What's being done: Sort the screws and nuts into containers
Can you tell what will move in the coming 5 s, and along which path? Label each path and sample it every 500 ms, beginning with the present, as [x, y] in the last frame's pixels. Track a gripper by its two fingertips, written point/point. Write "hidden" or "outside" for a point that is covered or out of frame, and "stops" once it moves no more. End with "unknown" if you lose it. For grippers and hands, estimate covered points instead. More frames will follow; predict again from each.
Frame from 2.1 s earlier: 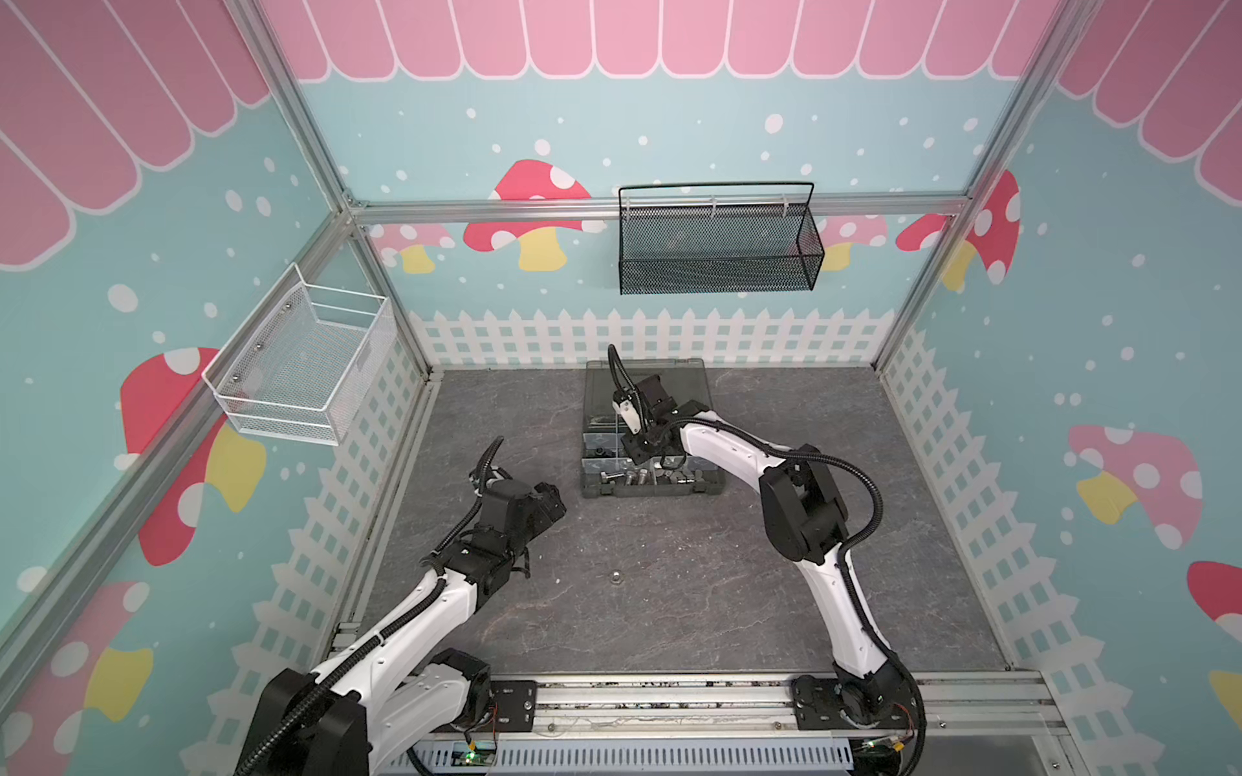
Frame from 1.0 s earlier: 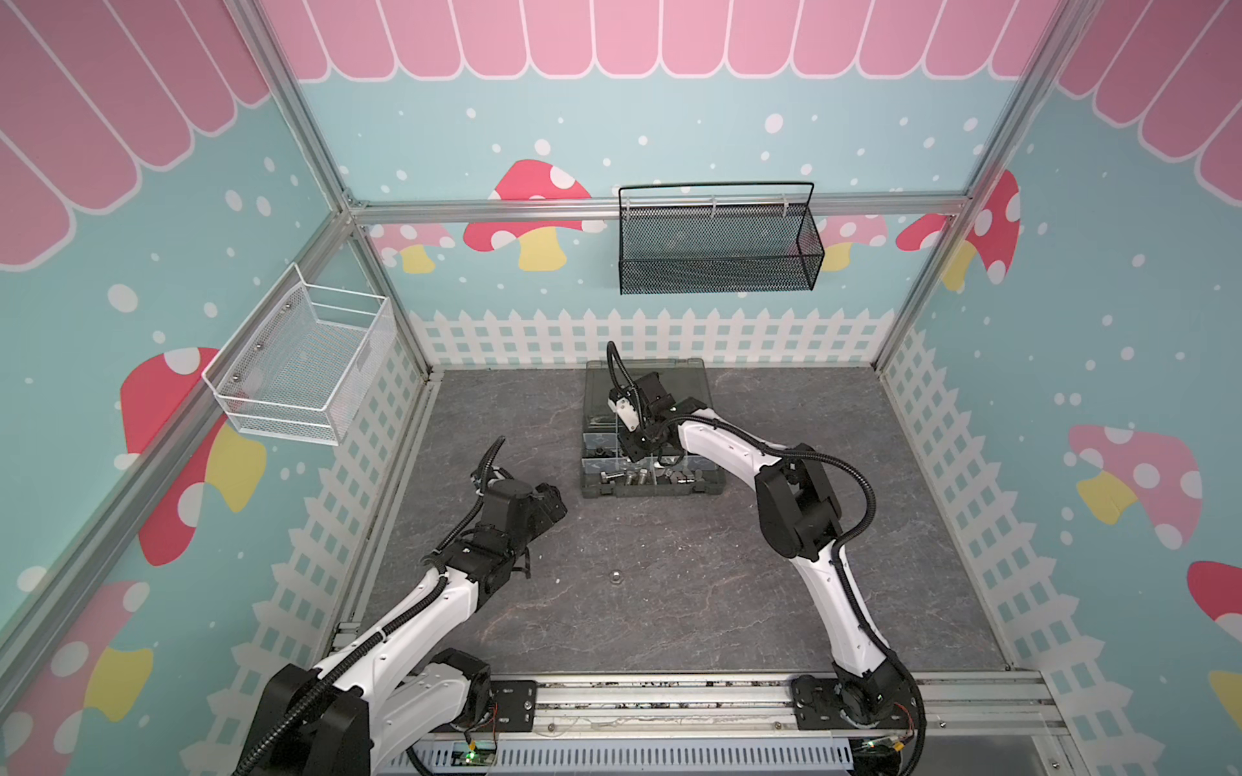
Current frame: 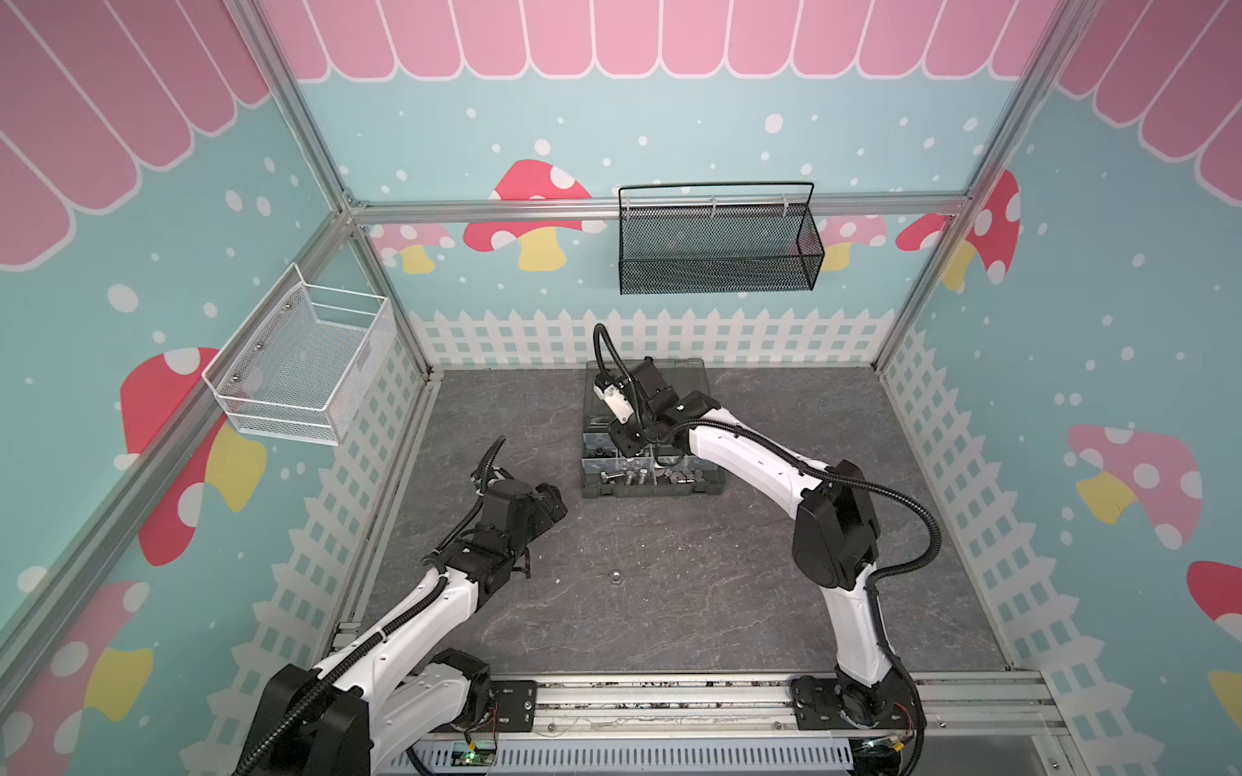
right gripper: [625, 444]/[633, 438] [622, 484]/[629, 478] [619, 525]/[624, 517] [617, 560]/[621, 552] [614, 573]/[619, 565] [613, 576]/[619, 568] [613, 576]/[619, 569] [613, 575]/[618, 570] [621, 570]/[625, 566] [636, 552]/[640, 548] [655, 490]/[659, 487]

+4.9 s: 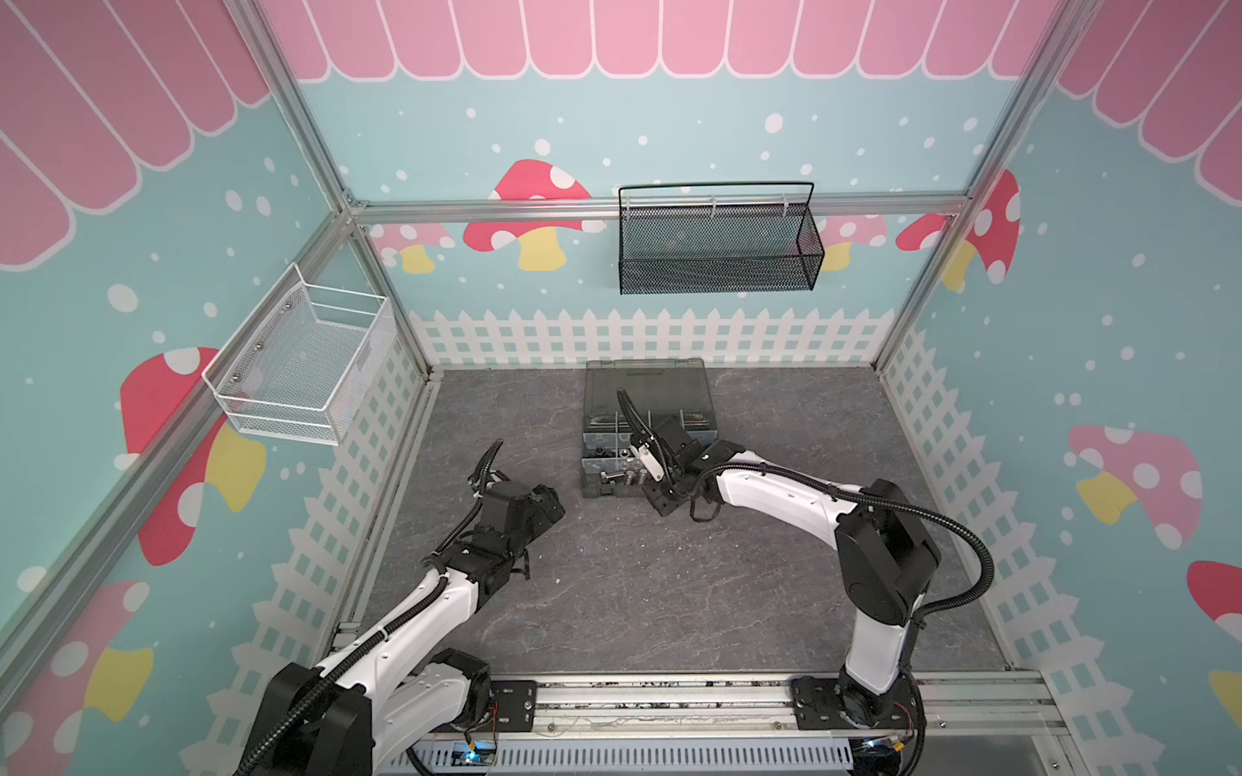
left gripper: [538, 489]/[559, 502] [538, 489]/[559, 502] [536, 489]/[559, 502] [536, 489]/[558, 502] [530, 487]/[553, 500] [501, 479]/[535, 490] [472, 471]/[517, 480] [450, 468]/[501, 473] [444, 464]/[493, 462] [462, 466]/[508, 464] [476, 458]/[523, 457]
right gripper: [658, 501]/[662, 497] [642, 450]/[646, 446] [631, 448]/[635, 444] [631, 450]/[636, 446] [639, 452]/[646, 448] [681, 450]/[694, 446] [722, 449]/[742, 445] [763, 458]/[790, 452] [800, 477]/[836, 471] [823, 471]/[867, 473] [829, 471]/[876, 475]

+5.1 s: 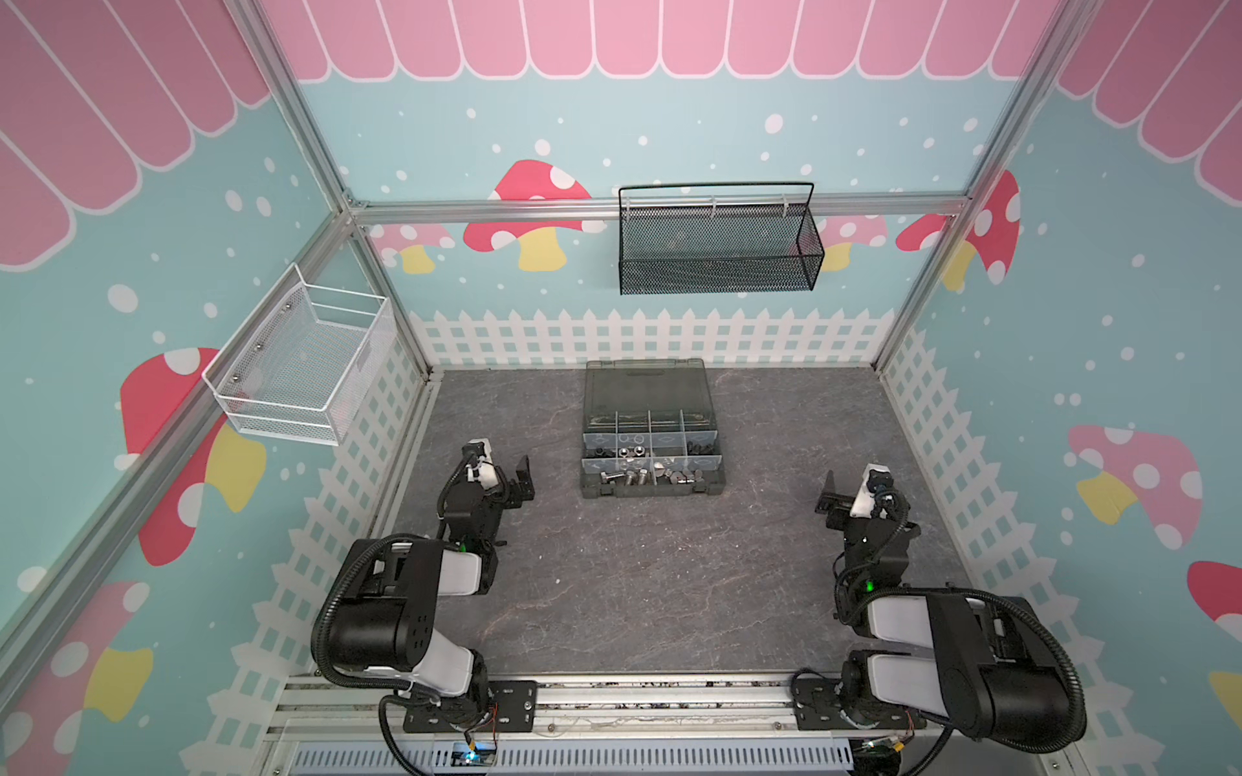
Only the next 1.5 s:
right gripper: [831, 471]/[877, 475] [816, 476]/[862, 477] [801, 472]/[848, 471] [792, 466]/[838, 464]

